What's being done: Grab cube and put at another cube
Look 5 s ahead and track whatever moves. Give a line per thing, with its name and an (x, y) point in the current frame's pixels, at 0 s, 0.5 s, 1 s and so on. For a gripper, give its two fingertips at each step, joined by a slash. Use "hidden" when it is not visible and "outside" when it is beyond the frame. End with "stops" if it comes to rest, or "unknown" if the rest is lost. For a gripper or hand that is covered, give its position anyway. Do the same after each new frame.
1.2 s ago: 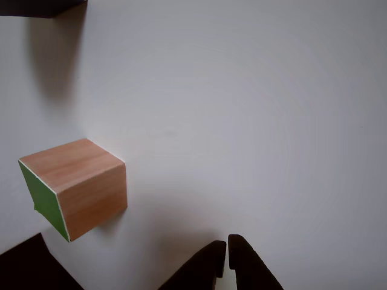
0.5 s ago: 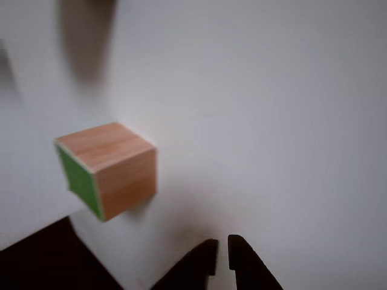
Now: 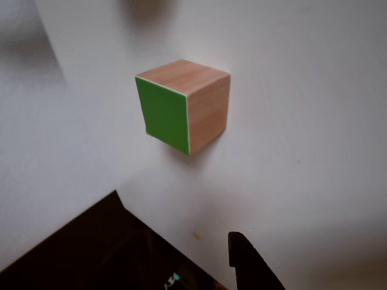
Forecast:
wooden cube with green face: (184, 104) (173, 153) (163, 202) (160, 226) (162, 234) (164, 241) (164, 243) (164, 243) (164, 243) (164, 181) (164, 103)
gripper: (140, 231)/(233, 233) (100, 237)/(233, 232) (60, 243)/(233, 232) (53, 247)/(234, 232) (68, 248)/(234, 232) (83, 249)/(235, 231) (86, 249)/(235, 231) (86, 249)/(235, 231) (86, 249)/(235, 231) (73, 248)/(234, 232) (58, 248)/(234, 232)

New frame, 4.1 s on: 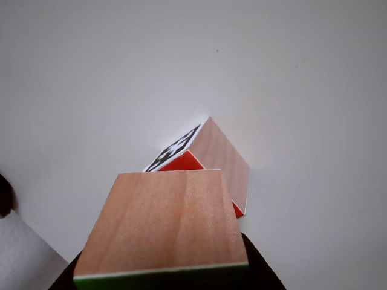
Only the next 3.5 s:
wooden cube with green face: (164, 243) (164, 165) (164, 88) (164, 25) hidden (27, 1) hidden hidden
gripper: (86, 249)/(235, 231) (70, 248)/(234, 232) (55, 248)/(234, 232) (57, 245)/(233, 232) (133, 233)/(232, 234) (219, 242)/(232, 236) stops

